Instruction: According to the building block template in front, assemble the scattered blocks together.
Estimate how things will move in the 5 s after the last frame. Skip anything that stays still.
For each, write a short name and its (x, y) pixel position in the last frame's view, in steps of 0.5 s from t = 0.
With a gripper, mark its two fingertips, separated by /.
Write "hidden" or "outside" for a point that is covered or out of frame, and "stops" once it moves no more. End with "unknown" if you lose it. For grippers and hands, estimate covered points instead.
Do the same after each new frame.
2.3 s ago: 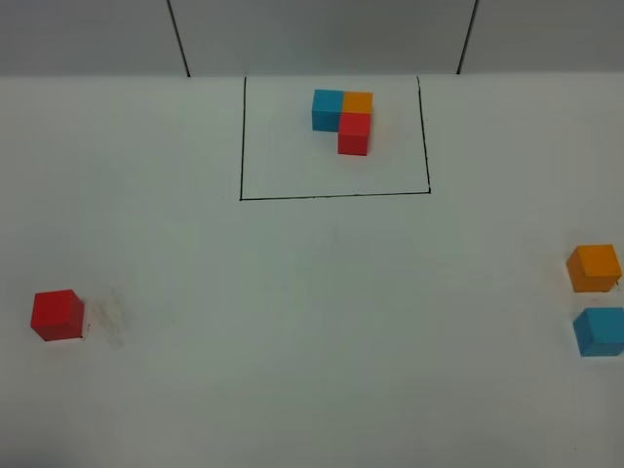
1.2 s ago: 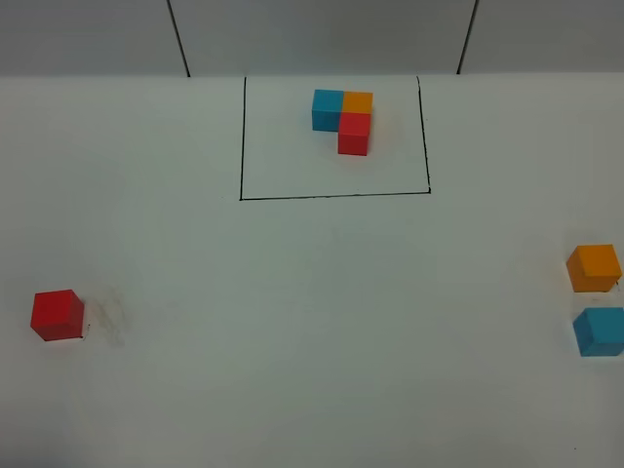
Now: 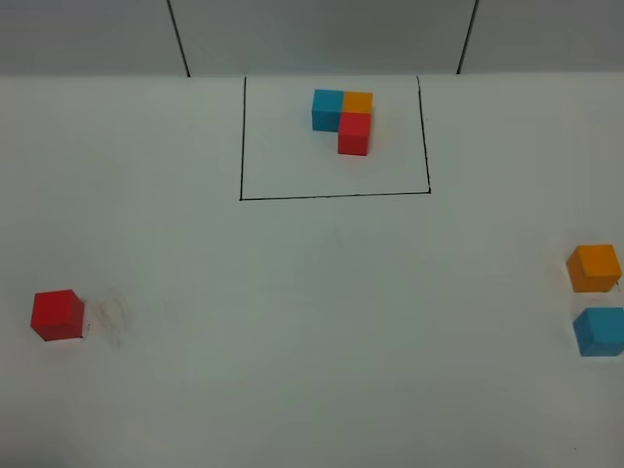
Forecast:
red cube: (58, 315) (58, 315) (58, 315) (58, 315) (58, 315) (58, 315) (58, 315) (57, 315) (56, 316) (58, 301) (71, 260)
left gripper: outside outside outside outside (14, 282)/(6, 255) (39, 289)/(27, 257) (69, 304)/(57, 266) (73, 316)/(64, 280) (69, 326)/(63, 292) (62, 317)/(63, 282) (71, 284)/(83, 252)

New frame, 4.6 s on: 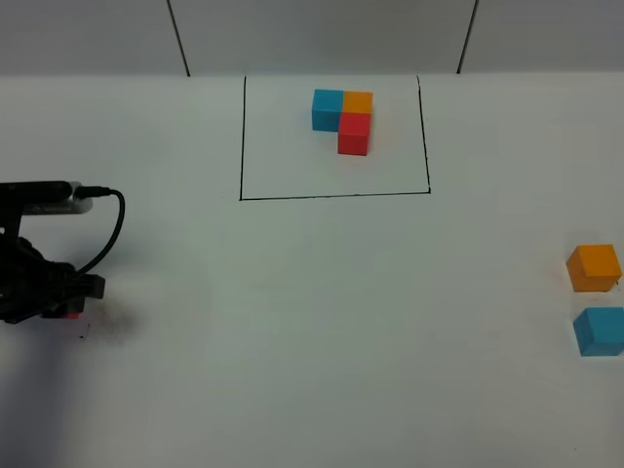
red cube: (59, 295) (75, 247) (93, 278) (110, 291) (140, 290) (236, 249) (267, 259) (298, 269) (329, 279) (325, 294) (325, 299)
left gripper: (60, 313)/(63, 278) (75, 273)/(91, 242) (86, 312)/(97, 256) (99, 323)/(106, 266) (127, 322)/(130, 264) (216, 277)/(222, 225) (252, 286)/(256, 237) (287, 294)/(290, 249) (323, 302)/(325, 261) (320, 316)/(321, 276) (322, 321)/(322, 281)

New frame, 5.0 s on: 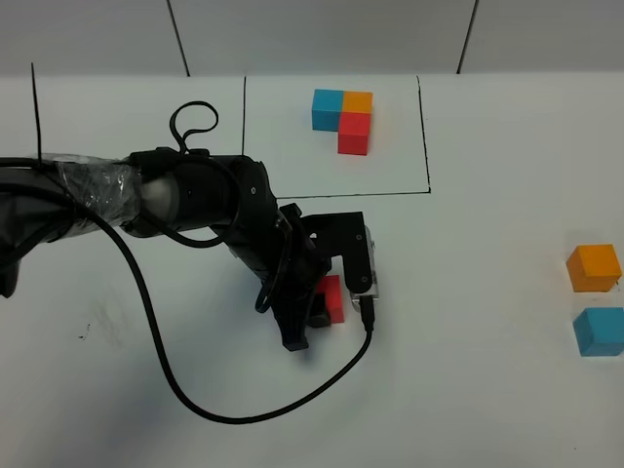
left gripper: (322, 321)/(322, 281) (323, 320)/(323, 280) (325, 320)/(324, 278) (329, 321)/(324, 271) (336, 295)/(328, 244) (337, 264)/(326, 214) (309, 233)/(294, 189) (267, 198)/(249, 165) (136, 227)/(128, 193) outside outside

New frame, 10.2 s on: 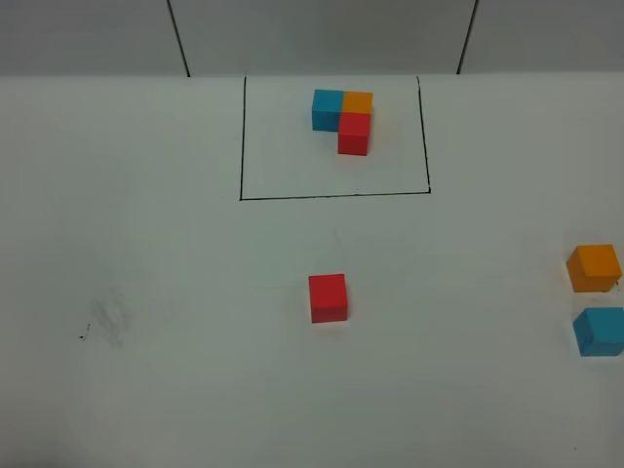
right gripper: outside outside outside outside outside outside (574, 267)/(579, 231) (567, 277)/(569, 241) (562, 275)/(564, 241) (568, 276)/(567, 241) (584, 279)/(579, 241)

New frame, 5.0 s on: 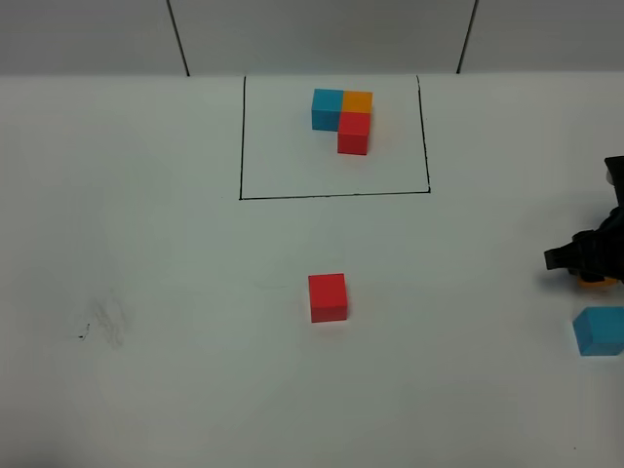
orange cube: (595, 266) (576, 244) (507, 162) (390, 130) (324, 153) (299, 196) (313, 219) (317, 229) (317, 229) (324, 239) (328, 244)
right gripper: (585, 279)/(579, 242) (569, 259)/(564, 220) (506, 185)/(497, 144) (381, 167)/(370, 135) (311, 195)/(296, 155) (290, 214)/(277, 172) (303, 231)/(292, 191) (305, 238)/(297, 198) (303, 237)/(299, 197) (308, 245)/(305, 207) (310, 250)/(308, 213)

